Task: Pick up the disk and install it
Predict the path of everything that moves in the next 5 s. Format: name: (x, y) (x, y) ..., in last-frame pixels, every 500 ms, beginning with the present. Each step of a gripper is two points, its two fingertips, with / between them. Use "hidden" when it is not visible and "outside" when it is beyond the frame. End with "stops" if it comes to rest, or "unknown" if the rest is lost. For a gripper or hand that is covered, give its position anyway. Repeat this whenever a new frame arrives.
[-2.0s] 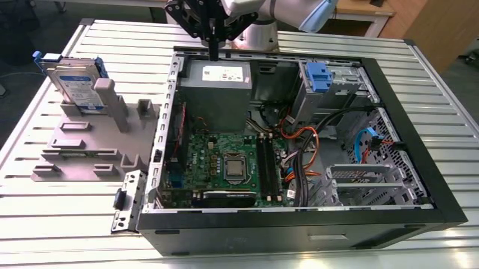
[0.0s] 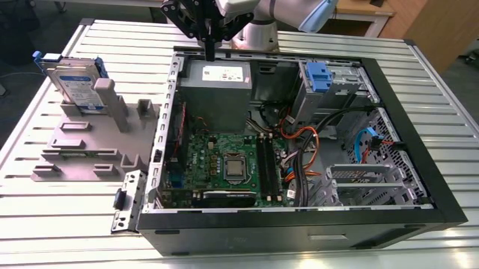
gripper: (211, 58)/(211, 58) (211, 58)/(211, 58) (211, 58)/(211, 58) (209, 58)/(209, 58) (208, 58)/(207, 58) (206, 59)/(206, 59) (206, 60)/(206, 60) (205, 60)/(205, 60) (204, 60)/(203, 60) stops

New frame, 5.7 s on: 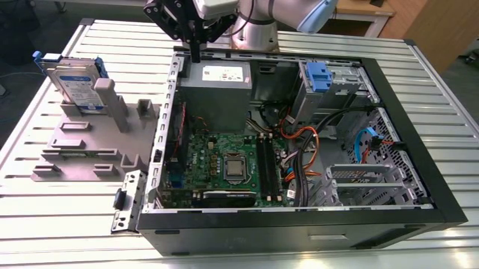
gripper: (198, 59)/(197, 59) (197, 59)/(197, 59) (196, 59)/(196, 59) (195, 59)/(195, 59) (193, 59)/(193, 59) (192, 59)/(192, 59) (192, 59)/(191, 59) (190, 59)/(189, 59) stops

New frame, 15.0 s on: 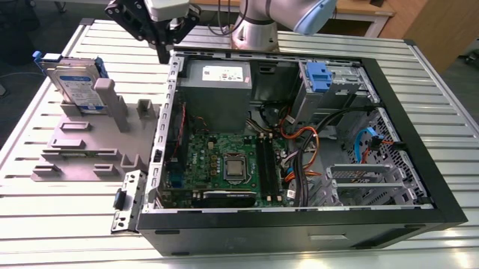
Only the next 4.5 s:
gripper: (167, 60)/(166, 60) (163, 60)/(163, 60) (162, 60)/(162, 60) (161, 60)/(161, 60) (160, 60)/(160, 60) (160, 59)/(160, 59) (159, 58)/(158, 58) stops

